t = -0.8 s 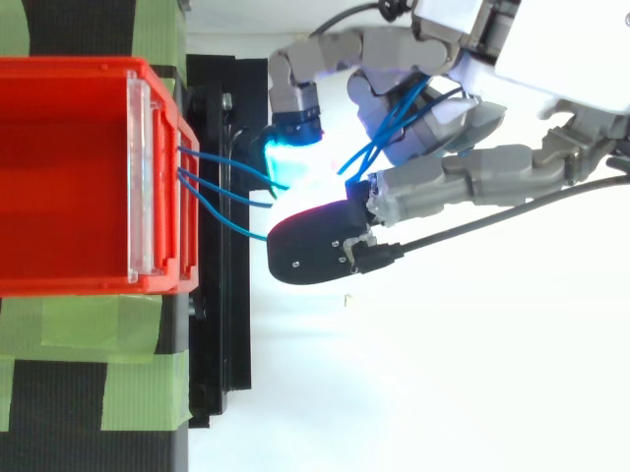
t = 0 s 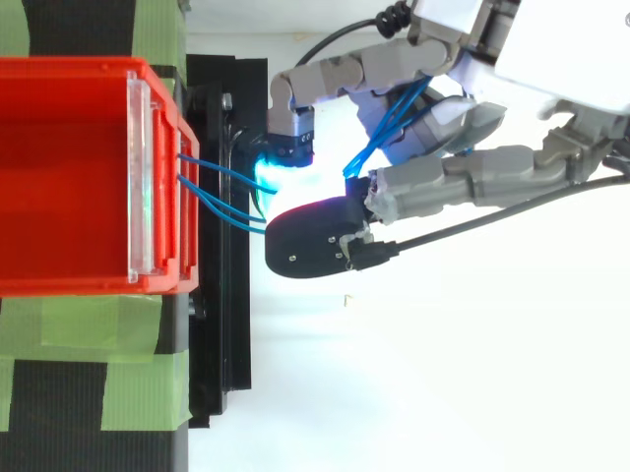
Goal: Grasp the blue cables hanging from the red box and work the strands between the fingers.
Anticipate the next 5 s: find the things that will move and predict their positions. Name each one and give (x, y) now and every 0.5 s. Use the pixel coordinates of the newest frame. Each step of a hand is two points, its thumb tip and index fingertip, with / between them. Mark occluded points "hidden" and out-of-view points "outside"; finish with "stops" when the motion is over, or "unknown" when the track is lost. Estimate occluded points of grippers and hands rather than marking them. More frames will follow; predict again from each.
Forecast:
blue cable bundle: (315, 179) (319, 181) (314, 172) (318, 175) (315, 166) (324, 158) (322, 140) (321, 126) (329, 147) (337, 168) (345, 189)
five-fingered robot hand: (273, 244)/(283, 218) (291, 262)/(305, 215) (284, 222)/(278, 212) (298, 268)/(293, 217) (274, 250)/(276, 205) (285, 232)/(286, 197) (284, 196)/(279, 179) (297, 192)/(280, 165) (302, 204)/(277, 185) (307, 215)/(274, 205) (312, 227)/(272, 224)

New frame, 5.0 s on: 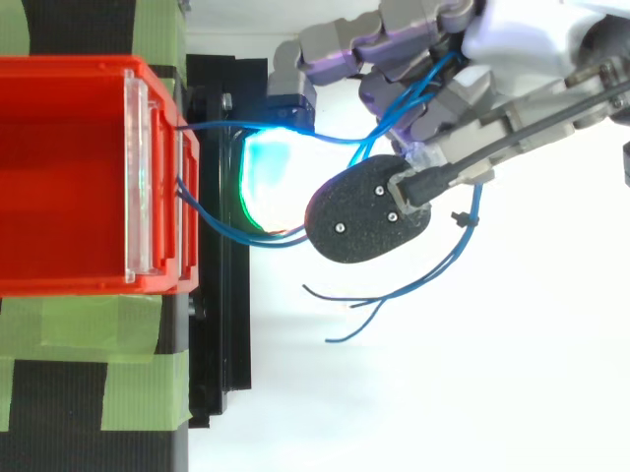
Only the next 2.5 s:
blue cable bundle: (345, 189) (350, 159) (354, 138) (338, 152) (335, 147) (335, 140)
five-fingered robot hand: (312, 227)/(272, 224) (315, 182)/(288, 182) (322, 147)/(318, 168) (304, 153)/(310, 179) (288, 141)/(300, 172) (277, 134)/(296, 165)

